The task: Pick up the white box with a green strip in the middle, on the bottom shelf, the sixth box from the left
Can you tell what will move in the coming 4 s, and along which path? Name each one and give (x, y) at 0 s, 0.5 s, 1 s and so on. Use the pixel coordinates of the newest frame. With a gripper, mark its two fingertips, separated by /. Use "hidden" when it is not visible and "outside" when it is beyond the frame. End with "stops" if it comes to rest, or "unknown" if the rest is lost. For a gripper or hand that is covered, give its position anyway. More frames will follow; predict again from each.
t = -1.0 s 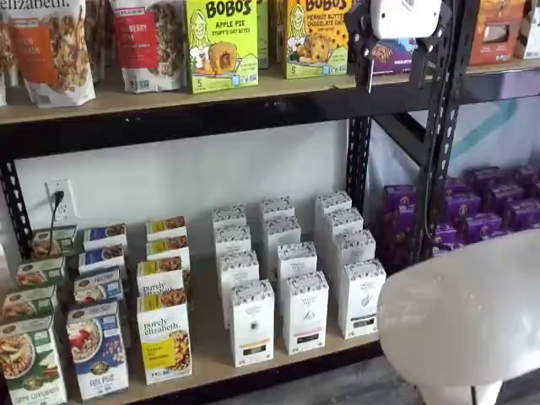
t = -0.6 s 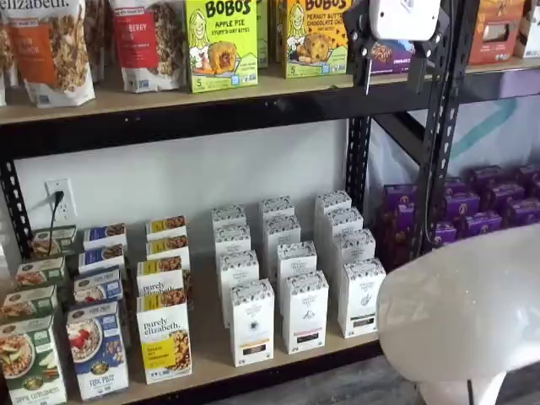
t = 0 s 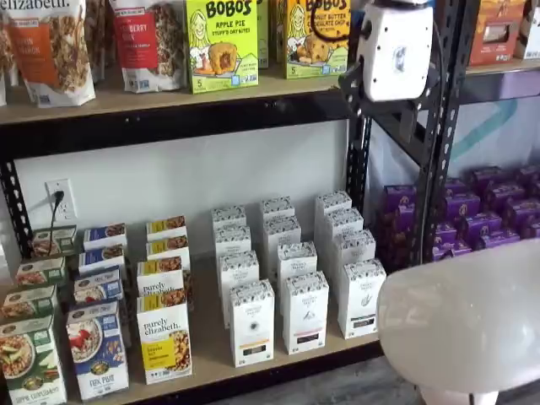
white robot gripper with black fingers: (360, 153)/(407, 149) (358, 206)/(401, 201) (355, 249)/(397, 241) (357, 276)/(398, 268) (360, 292)/(401, 284) (357, 298)/(397, 291) (356, 296)/(395, 289) (358, 290)/(396, 283) (357, 282)/(395, 276)

